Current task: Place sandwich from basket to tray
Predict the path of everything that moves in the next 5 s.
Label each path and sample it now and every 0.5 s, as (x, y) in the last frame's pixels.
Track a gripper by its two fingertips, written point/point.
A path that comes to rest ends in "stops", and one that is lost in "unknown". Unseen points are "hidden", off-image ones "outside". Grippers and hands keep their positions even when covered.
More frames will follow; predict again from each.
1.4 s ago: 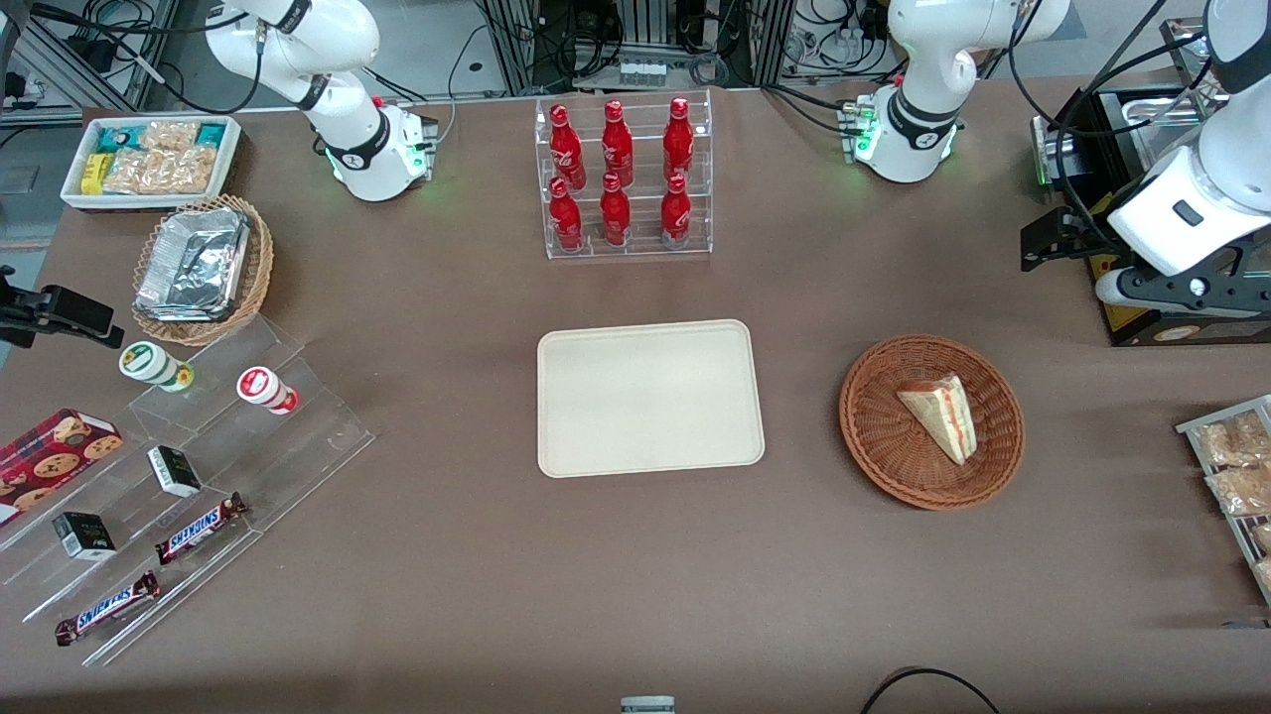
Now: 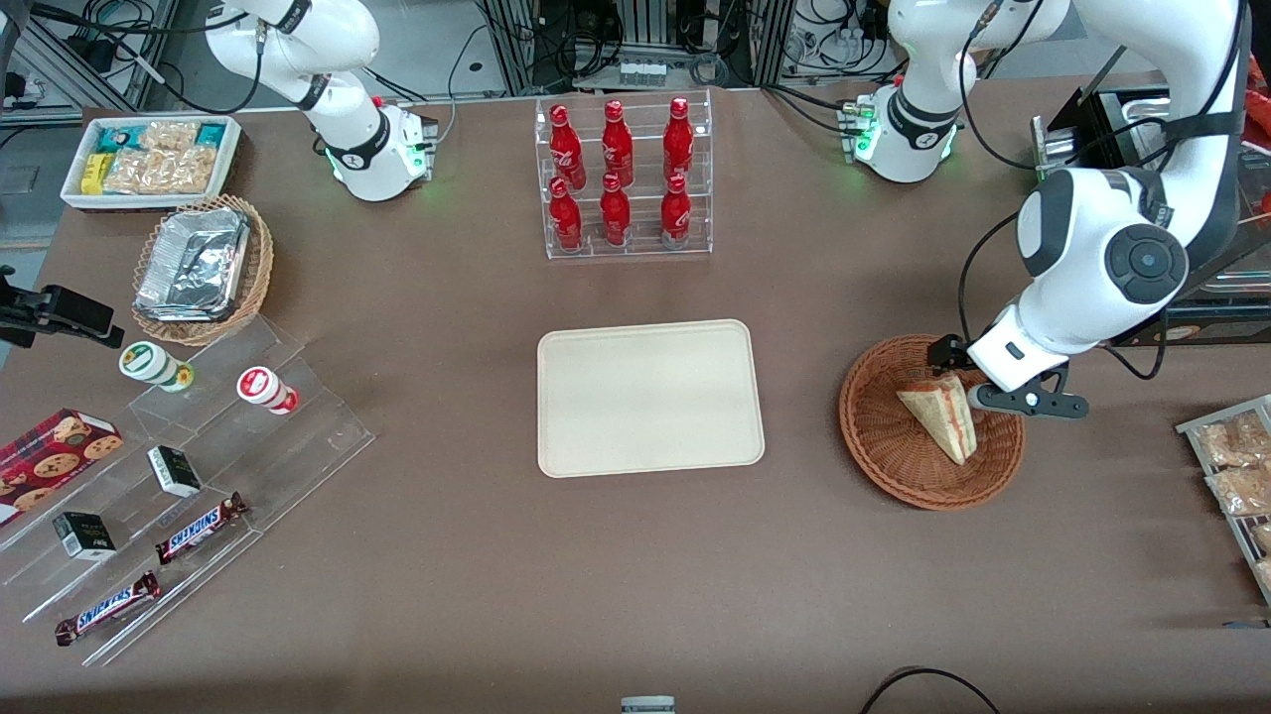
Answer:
triangular sandwich: (943, 415) (943, 415) (943, 415) (943, 415) (929, 416) (856, 420) (747, 420) (670, 413) (653, 411) stops
gripper: (938, 371)/(1000, 379) (940, 392)/(996, 383) (927, 415)/(966, 383) (920, 418)/(955, 389) (938, 398)/(956, 390) (853, 404)/(865, 402) (736, 404)/(746, 402) (662, 397)/(672, 395) (647, 397)/(657, 394) (632, 401)/(662, 392) (615, 397)/(672, 381)

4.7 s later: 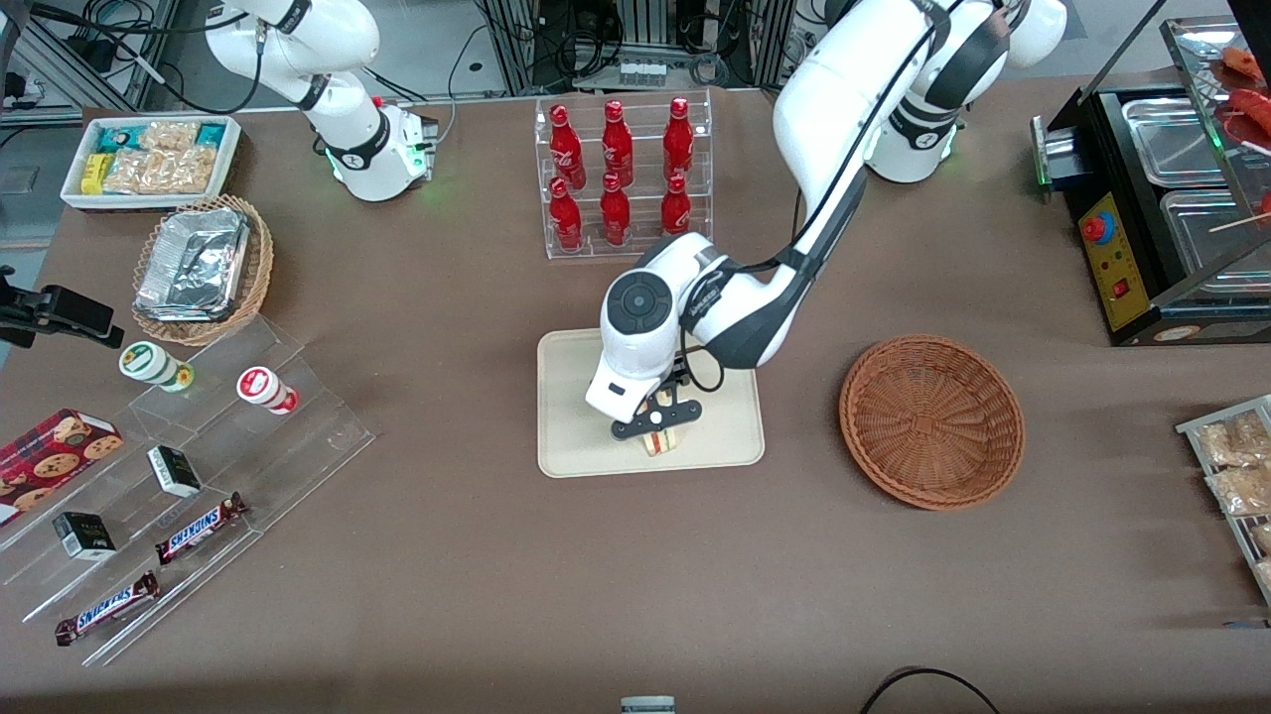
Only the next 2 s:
gripper: (617, 405)/(665, 392) (636, 400)/(695, 383) (755, 428)/(817, 411) (868, 420)/(936, 412) (972, 362)/(1047, 367)

